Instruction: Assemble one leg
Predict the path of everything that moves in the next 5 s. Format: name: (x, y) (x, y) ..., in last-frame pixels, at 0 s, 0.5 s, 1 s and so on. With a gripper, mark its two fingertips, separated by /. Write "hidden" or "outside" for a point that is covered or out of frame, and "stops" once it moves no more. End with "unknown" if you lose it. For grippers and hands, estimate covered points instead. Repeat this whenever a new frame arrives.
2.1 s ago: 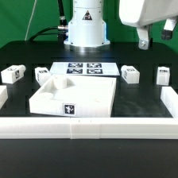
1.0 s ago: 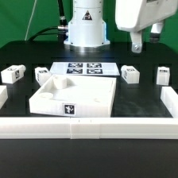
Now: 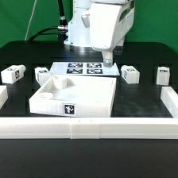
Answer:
white square tabletop: (75, 96) (75, 96) (75, 96) (75, 96) (75, 97) (74, 97) (76, 98) (88, 100) (99, 101) (120, 103) (134, 104)
gripper: (108, 66)/(113, 56) (95, 76)/(97, 68) (91, 81)/(94, 71) (89, 89)/(93, 78) (90, 85)/(91, 81) (90, 84)/(91, 83) (92, 84)/(93, 83) (101, 87)/(101, 86) (106, 87)/(106, 86) (129, 89)/(128, 88) (135, 90)/(134, 89)

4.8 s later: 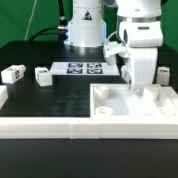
gripper: (134, 90)/(134, 89) (135, 90)/(134, 88) (136, 95)/(133, 84) (136, 94)/(133, 83) (145, 73)/(145, 66) (142, 74)/(149, 66) (138, 74)/(158, 69) (149, 71)/(175, 69) (149, 70)/(175, 69) (151, 66)/(176, 66) (150, 71)/(175, 70)

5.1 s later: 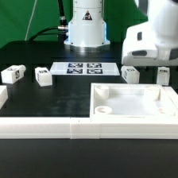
white table leg with tags: (163, 76) (163, 76) (163, 76) (162, 75) (160, 74) (166, 54) (168, 58) (145, 58) (150, 62) (155, 67) (159, 69)
gripper: (149, 70)/(174, 70) (149, 76)/(174, 76) (149, 75)/(172, 75) (155, 75)/(166, 75) (155, 73)/(166, 73) (159, 54)/(171, 53) (160, 59)/(172, 58) (136, 56)/(149, 54) (130, 53)/(144, 51) (140, 65)/(153, 63) (148, 68)/(163, 66)

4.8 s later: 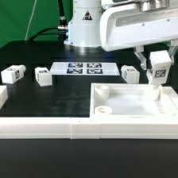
white table leg with tags: (159, 69) (160, 69) (163, 70) (162, 72) (165, 80) (167, 88) (167, 91) (168, 93) stops
gripper: (150, 68)/(164, 65) (147, 68)/(162, 66) (157, 67)/(172, 65) (152, 69)/(167, 68) (159, 75)/(174, 73) (158, 83)/(173, 82) (159, 88)/(173, 86) (154, 89)/(176, 86) (149, 89)/outside (153, 71)/outside (154, 78)/outside

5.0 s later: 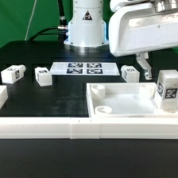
gripper: (154, 78)/outside (146, 80)/outside (155, 80)/(174, 75) (157, 79)/(173, 76) (162, 78)/outside (166, 78)/outside (157, 77)/outside (154, 82)/outside (152, 87)/outside (160, 85)/(176, 82) (159, 84)/(176, 83)

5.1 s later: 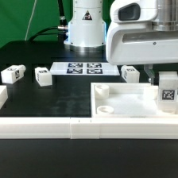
gripper: (159, 84)/(176, 83) (161, 82)/(176, 86) (165, 82)/(175, 88) (166, 81)/(175, 90) (160, 79)/outside (156, 83)/outside (151, 88)/outside (160, 88)/(176, 87) (160, 87)/(176, 87) (161, 86)/(175, 90) (164, 85)/(172, 91)

